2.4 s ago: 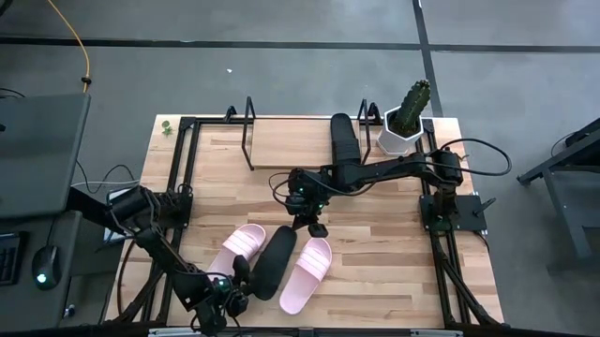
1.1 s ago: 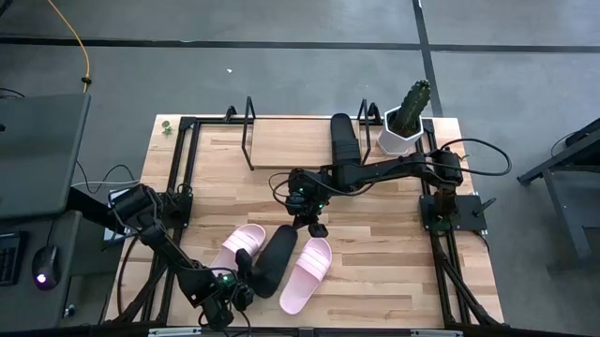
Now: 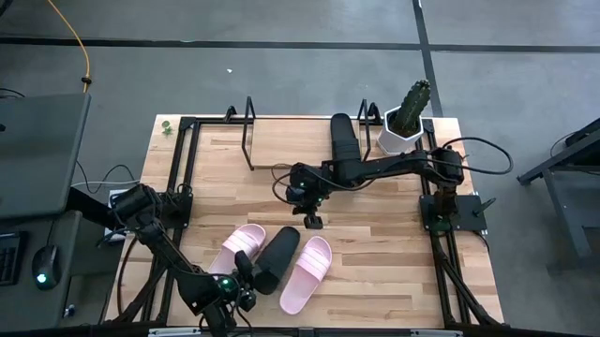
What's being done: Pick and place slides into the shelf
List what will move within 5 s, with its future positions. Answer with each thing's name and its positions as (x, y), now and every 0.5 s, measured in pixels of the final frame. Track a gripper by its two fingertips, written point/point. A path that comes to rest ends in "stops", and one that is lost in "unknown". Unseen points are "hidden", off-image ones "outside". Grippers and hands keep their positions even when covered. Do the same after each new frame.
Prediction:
black slide sandal: (276, 260) (276, 243) (278, 226) (279, 213) (279, 205) (282, 199) (284, 198) (284, 195) (284, 193) (286, 194) (287, 197)
robot's left gripper: (269, 267)/(269, 267) (266, 255)/(266, 255) (275, 230)/(275, 230) (275, 225)/(275, 225) (277, 218)/(277, 218) (284, 214)/(284, 214) (285, 212)/(285, 212) (288, 204)/(288, 204) (288, 205)/(288, 205) (292, 207)/(292, 207) (295, 209)/(295, 209)
robot's right gripper: (292, 213)/(292, 213) (293, 205)/(293, 205) (294, 200)/(294, 200) (293, 161)/(293, 161) (302, 165)/(302, 165) (303, 164)/(302, 157) (307, 159)/(306, 150) (306, 162)/(306, 152) (302, 165)/(301, 157) (299, 162)/(298, 153) (296, 172)/(294, 162)

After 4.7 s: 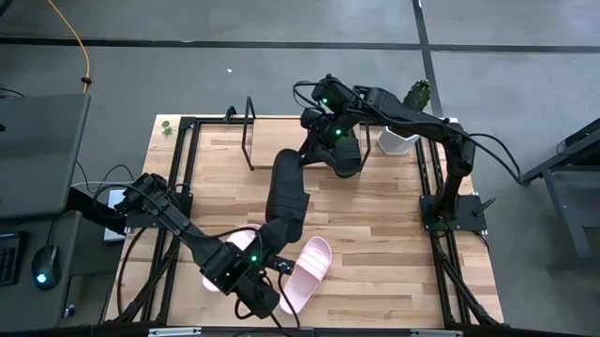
black slide sandal: (287, 196) (287, 198) (287, 198) (290, 191) (306, 181) (311, 168) (313, 157) (314, 149) (314, 140) (316, 136) (319, 141)
robot's left gripper: (294, 209)/(294, 209) (295, 209)/(295, 209) (295, 209)/(295, 209) (294, 208)/(293, 209) (292, 208)/(292, 209) (287, 197)/(288, 201) (264, 150)/(271, 163) (252, 134)/(260, 147) stops
robot's right gripper: (298, 167)/(297, 159) (296, 171)/(294, 162) (295, 163)/(295, 162) (298, 153)/(298, 152) (308, 142)/(308, 142) (314, 136)/(314, 136) (317, 121)/(317, 121) (318, 112)/(318, 112) (319, 109)/(319, 109) (322, 106)/(322, 106) (323, 111)/(323, 111)

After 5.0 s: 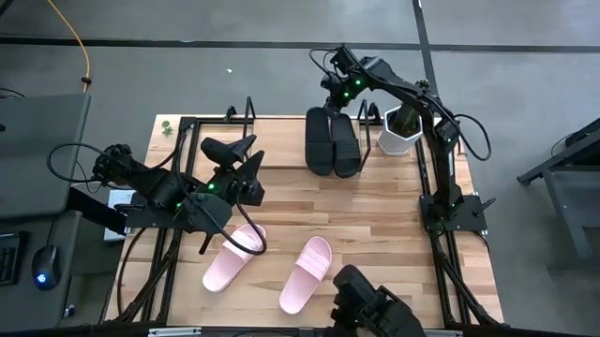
robot's right gripper: (323, 111)/(323, 111) (322, 109)/(322, 109) (322, 108)/(323, 107) (324, 107)/(327, 103) (313, 121)/(315, 117) (307, 124)/(307, 124) (299, 137)/(299, 137) (306, 140)/(306, 140) (295, 140)/(295, 140) (280, 168)/(280, 168) (282, 207)/(282, 207)

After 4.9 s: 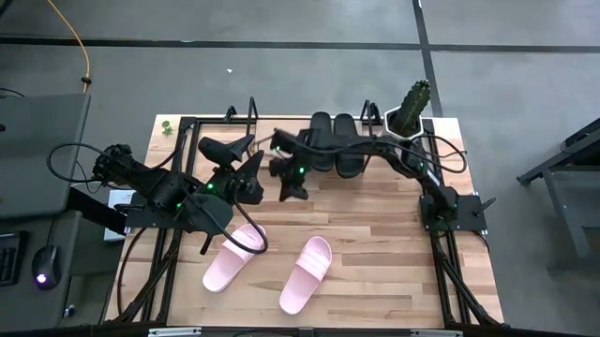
robot's left gripper: (254, 135)/(262, 149) (244, 145)/(250, 162) (239, 179)/(239, 197) (229, 208)/(224, 224) (223, 230)/(218, 244) (225, 241)/(220, 255) (232, 249)/(229, 263) (231, 252)/(227, 266) (231, 251)/(227, 265) (232, 249)/(228, 261) (234, 248)/(230, 259)
robot's right gripper: (280, 201)/(280, 201) (289, 216)/(289, 216) (292, 225)/(292, 225) (292, 229)/(292, 229) (274, 227)/(274, 227) (266, 236)/(266, 236) (263, 239)/(262, 239) (260, 228)/(260, 228) (260, 222)/(260, 222) (262, 225)/(261, 220) (262, 227)/(260, 217)

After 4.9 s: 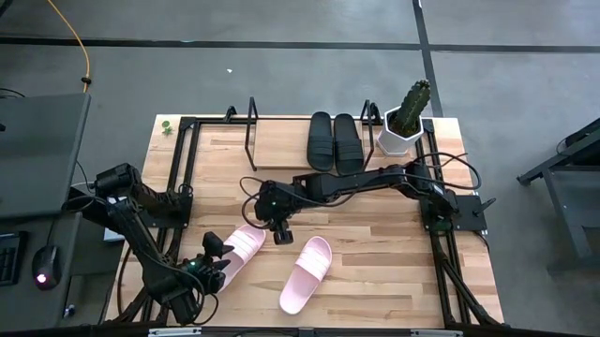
pink slide sandal: (234, 257) (234, 257) (234, 257) (234, 257) (234, 257) (234, 257) (234, 250) (237, 240) (236, 223) (241, 217) (250, 195)
robot's left gripper: (233, 248)/(230, 259) (233, 248)/(230, 261) (235, 234)/(233, 245) (244, 232)/(242, 244) (243, 236)/(243, 241) (243, 237)/(243, 239) (242, 231)/(242, 231) (244, 222)/(244, 223) (243, 206)/(242, 206) (247, 202)/(247, 202) (255, 182)/(255, 182)
robot's right gripper: (262, 227)/(260, 218) (262, 228)/(260, 218) (262, 228)/(260, 218) (262, 228)/(261, 218) (262, 228)/(261, 218) (262, 228)/(261, 218) (265, 226)/(264, 217) (268, 218)/(268, 208) (280, 213)/(281, 204) (287, 213)/(289, 203) (291, 214)/(292, 204)

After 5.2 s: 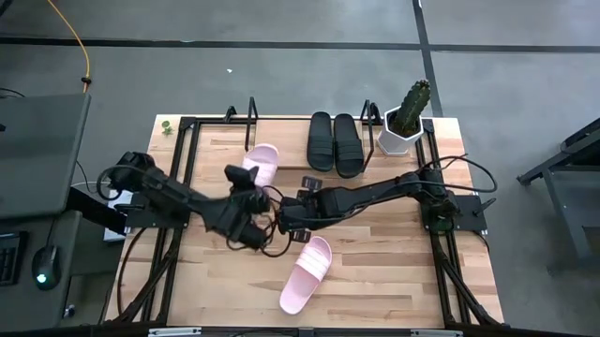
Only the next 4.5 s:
pink slide sandal: (254, 182) (253, 166) (262, 159) (269, 154) (270, 147) (271, 139) (272, 137) (272, 139) (269, 139) (267, 139)
robot's left gripper: (257, 167)/(258, 167) (255, 148)/(255, 148) (252, 142)/(252, 142) (274, 124)/(274, 124) (271, 118)/(271, 118) (270, 116)/(270, 117) (268, 116)/(268, 116) (273, 121)/(273, 121) (269, 120)/(269, 120) (264, 122)/(264, 123)
robot's right gripper: (295, 211)/(297, 202) (302, 201)/(306, 192) (313, 202)/(317, 193) (325, 205)/(331, 196) stops

